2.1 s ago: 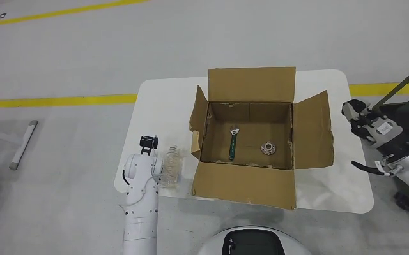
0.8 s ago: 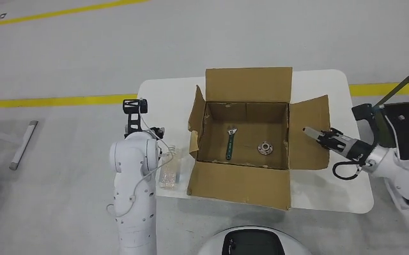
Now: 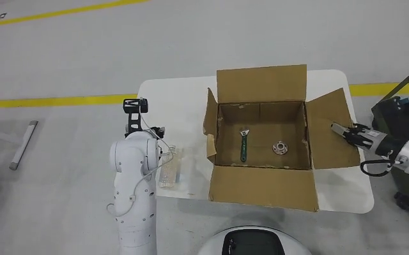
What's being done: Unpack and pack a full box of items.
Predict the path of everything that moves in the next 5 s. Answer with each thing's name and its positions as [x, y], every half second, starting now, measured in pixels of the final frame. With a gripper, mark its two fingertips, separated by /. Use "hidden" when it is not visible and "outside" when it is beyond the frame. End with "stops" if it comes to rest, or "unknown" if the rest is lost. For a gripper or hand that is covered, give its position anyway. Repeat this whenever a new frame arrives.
robot's left gripper: [127, 132]/[167, 130] [128, 128]/[169, 126] [150, 110]/[193, 115] [168, 108]/[211, 120] [186, 104]/[229, 120] [186, 113]/[226, 123] [174, 117]/[213, 124] [173, 114]/[212, 121] [162, 109]/[204, 112] [157, 111]/[199, 112] [157, 111]/[199, 112]
robot's right gripper: [330, 125]/[331, 125] [336, 119]/[336, 119] [329, 124]/[354, 110] [352, 105]/[395, 90] [353, 99]/[381, 83] [343, 104]/[343, 104] [333, 111]/[333, 111] [334, 106]/[335, 106] [317, 111]/[318, 111] [296, 117]/[296, 117] [274, 115]/[274, 115]

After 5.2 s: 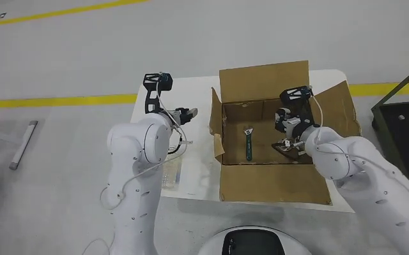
robot's left gripper: [157, 111]/[199, 112] [157, 111]/[199, 112] [157, 111]/[199, 112] [157, 111]/[199, 112] [157, 111]/[199, 112] [157, 111]/[199, 112] [157, 111]/[199, 112] [153, 111]/[195, 111] [142, 111]/[183, 108] stops
robot's right gripper: [274, 115]/[274, 115] [274, 122]/[274, 122] [272, 125]/[272, 125] [269, 129]/[269, 128] [262, 136]/[262, 136] [261, 139]/[261, 139] [259, 137]/[261, 137] [246, 142]/[260, 137] [240, 142]/[253, 138] [240, 143]/[253, 139] [244, 141]/[249, 139]

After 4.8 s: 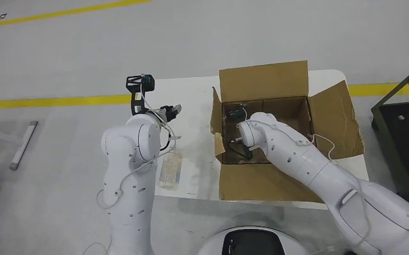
green-handled adjustable wrench: [249, 142] [255, 137] [261, 133] [267, 128] [271, 126] [274, 120] [287, 118] [335, 115] [370, 119] [355, 155] [350, 169]
robot's right gripper: [243, 142]/[250, 140] [244, 139]/[246, 138] [248, 131]/[249, 131] [268, 126]/[270, 125] [268, 126]/[270, 125] [273, 118]/[274, 117] [275, 117]/[276, 116] [316, 97]/[316, 97] [371, 118]/[372, 118] [355, 151]/[356, 152] [347, 162]/[349, 162]

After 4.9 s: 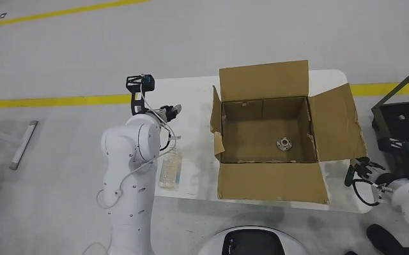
green-handled adjustable wrench: [353, 167] [339, 176] [337, 177] [337, 177] [337, 177] [337, 177] [337, 177] [337, 177] [337, 177] [337, 177] hidden
robot's right gripper: [352, 160]/[354, 160] [336, 169]/[337, 169] [328, 168]/[346, 170] [371, 151]/[383, 155] [355, 100]/[355, 100] [285, 124]/[286, 123] [283, 126]/[284, 125] [281, 135]/[281, 135] [275, 143]/[290, 132] [275, 147]/[289, 136] [275, 145]/[283, 138]

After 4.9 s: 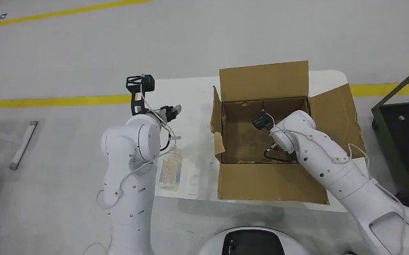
round metal flange: [284, 144] hidden hidden hidden hidden [268, 131] [272, 129] [285, 128] [327, 132] [369, 136] [362, 152]
robot's right gripper: [275, 146]/[286, 138] [274, 143]/[279, 139] [269, 145]/[276, 139] [269, 147]/[279, 140] [270, 147]/[277, 141] [265, 137]/[270, 133] [274, 126]/[276, 125] [274, 125]/[276, 124] [373, 82]/[377, 82] [366, 134]/[373, 134] [360, 149]/[368, 148]

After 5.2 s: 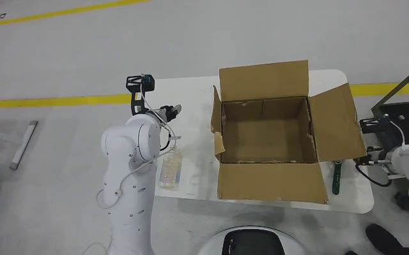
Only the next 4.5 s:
round metal flange: [360, 158] [351, 166] stops
robot's right gripper: [359, 155]/[366, 155] [350, 164]/[357, 163] [346, 166]/[355, 165] [342, 166]/[363, 163] [379, 121]/[379, 121] [388, 114]/[388, 114] outside outside outside outside

